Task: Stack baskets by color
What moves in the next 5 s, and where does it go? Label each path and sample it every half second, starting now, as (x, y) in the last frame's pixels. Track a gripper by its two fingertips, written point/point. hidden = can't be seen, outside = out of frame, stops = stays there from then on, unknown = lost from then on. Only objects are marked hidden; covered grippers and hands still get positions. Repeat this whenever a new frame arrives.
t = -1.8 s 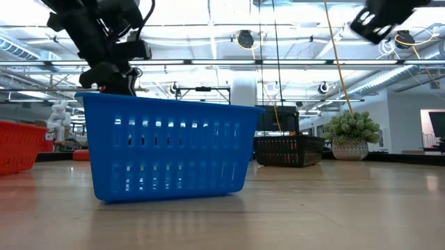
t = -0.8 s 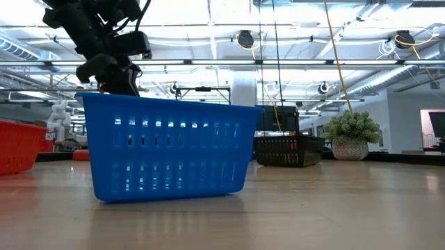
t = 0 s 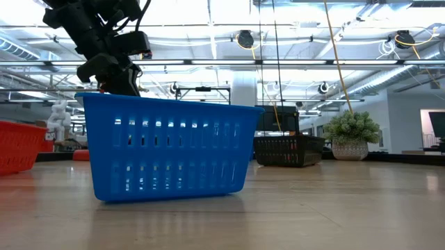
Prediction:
red plastic basket: hidden (419, 106) (365, 90) (310, 75) (291, 80) (287, 93) (288, 113) (289, 125) (290, 134) (292, 144) (292, 148)
robot's left gripper: (144, 110)/(143, 110) (144, 110)/(143, 110) (150, 106)/(149, 106) (152, 104)/(151, 104) (152, 104)/(151, 104) (156, 101)/(155, 101) stops
robot's right gripper: outside outside (360, 50)/(359, 51) (314, 65)/(313, 65) (297, 76)/(297, 76) (292, 91)/(292, 91) (294, 114)/(294, 114) (295, 124)/(294, 124) (294, 136)/(294, 135) (295, 137)/(293, 134) (290, 135)/(287, 131)

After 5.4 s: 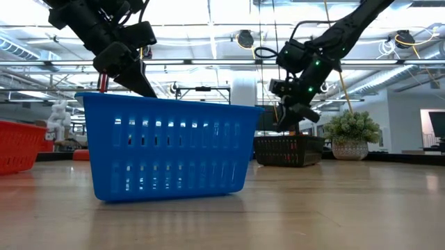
blue plastic basket: (168, 147) (168, 147) (168, 147) (168, 147) (167, 147) (167, 147) (166, 147) (187, 127) (223, 94) (234, 91) (230, 108)
robot's left gripper: (157, 100)/(157, 100) (158, 99)/(158, 99) (158, 99)/(158, 99) (159, 98)/(158, 98) (142, 77)/(138, 76) (122, 68)/(73, 61) (123, 127)/(103, 130) (182, 108)/(180, 108) (235, 72)/(234, 72) (234, 72)/(234, 72) (235, 99)/(235, 99)
robot's right gripper: (276, 135)/(276, 135) (282, 143)/(282, 143) (285, 144)/(284, 144) (288, 127)/(287, 127) (295, 84)/(295, 84) (302, 70)/(302, 70) (304, 70)/(304, 70) (305, 71)/(305, 71) (330, 68)/(330, 68) (336, 76)/(336, 76) (331, 68)/(331, 68)

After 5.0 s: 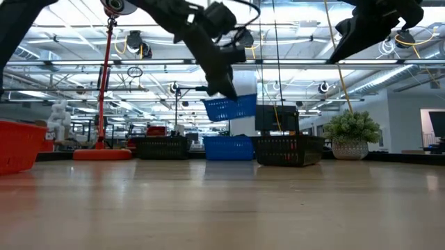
blue plastic basket: (230, 108) (230, 121) (229, 134) (229, 146) stops
black plastic basket: (289, 151) (289, 151) (289, 151) (289, 151) (289, 151) (289, 150) (293, 148) (296, 145) (290, 137) (277, 125) (260, 114)
robot's left gripper: (235, 99)/(235, 99) (235, 116)/(235, 117) (235, 122)/(235, 123) (242, 104)/(245, 109) (255, 93)/(256, 96) (254, 87)/(257, 90) (234, 96)/(238, 101) (241, 99)/(245, 104) (273, 67)/(280, 66) (269, 88)/(278, 88) (270, 105)/(274, 105)
robot's right gripper: (331, 68)/(331, 68) (332, 68)/(332, 68) (332, 68)/(332, 68) (331, 71)/(331, 71) (341, 102)/(340, 102) (332, 124)/(323, 121) (316, 144)/(308, 141) (314, 146)/(313, 145) (298, 125)/(297, 125) (289, 115)/(288, 115) (286, 113)/(286, 113)

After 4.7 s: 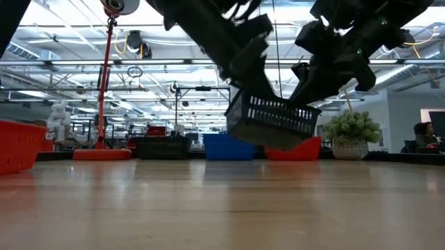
black plastic basket: (272, 120) (253, 109) (234, 99) (191, 91) (166, 102) (164, 117) (164, 126) (164, 136) (163, 144) stops
robot's left gripper: (268, 97)/(274, 98) (272, 105)/(273, 105) (251, 98)/(252, 99) (174, 72)/(174, 72) (160, 98)/(159, 98) (157, 113)/(157, 114) (157, 123)/(156, 124) (158, 124)/(156, 128) (164, 111)/(164, 116) (149, 98)/(146, 98) (54, 99)/(33, 94)
robot's right gripper: (287, 113)/(287, 113) (286, 113)/(285, 113) (288, 85)/(282, 84) (309, 51)/(301, 54) (305, 49)/(297, 49) stops

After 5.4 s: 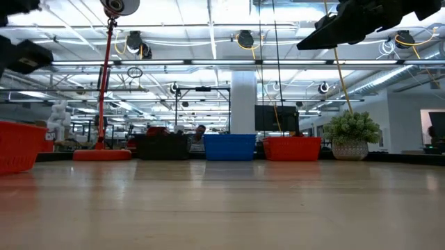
red plastic basket: (13, 147) (13, 147) (13, 147) (13, 147) (13, 147) (11, 147) (15, 143) (78, 127) (149, 122) (192, 122) (194, 124)
robot's left gripper: outside outside outside outside outside outside outside (44, 123)/(43, 123) (142, 112)/(142, 113) (191, 125)/(191, 126) (202, 128)/(202, 128)
robot's right gripper: (306, 50)/(299, 53) (307, 53)/(300, 55) (310, 58)/(302, 60) (310, 58)/(302, 60) (309, 57)/(302, 60) (310, 57)/(302, 60) (309, 57)/(302, 60) (297, 40)/(293, 45) (275, 39)/(276, 45) (237, 73)/(238, 74) (221, 98)/(222, 96)

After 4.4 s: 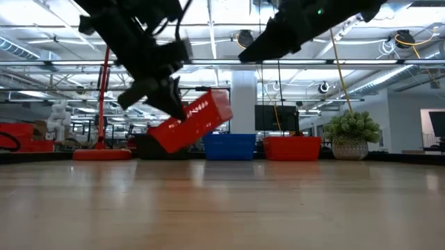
red plastic basket: (192, 122) (194, 123) (196, 125) (198, 127) (204, 124) (210, 122) (220, 114) (247, 90) (265, 88) (273, 106) (284, 122)
robot's left gripper: (186, 119)/(186, 119) (199, 130)/(199, 130) (207, 125)/(207, 125) (212, 114)/(212, 114) (216, 110)/(215, 111) (216, 110)/(216, 110) (209, 81)/(213, 80) (172, 66)/(175, 62) (178, 75)/(181, 71) stops
robot's right gripper: (241, 65)/(242, 67) (225, 94)/(225, 93) (224, 127)/(225, 122) (235, 140)/(234, 136) (230, 136)/(230, 134) (224, 129)/(224, 129) (247, 123)/(247, 123) (270, 86)/(269, 86) (283, 92)/(283, 92) (287, 104)/(287, 104) (300, 121)/(300, 121)

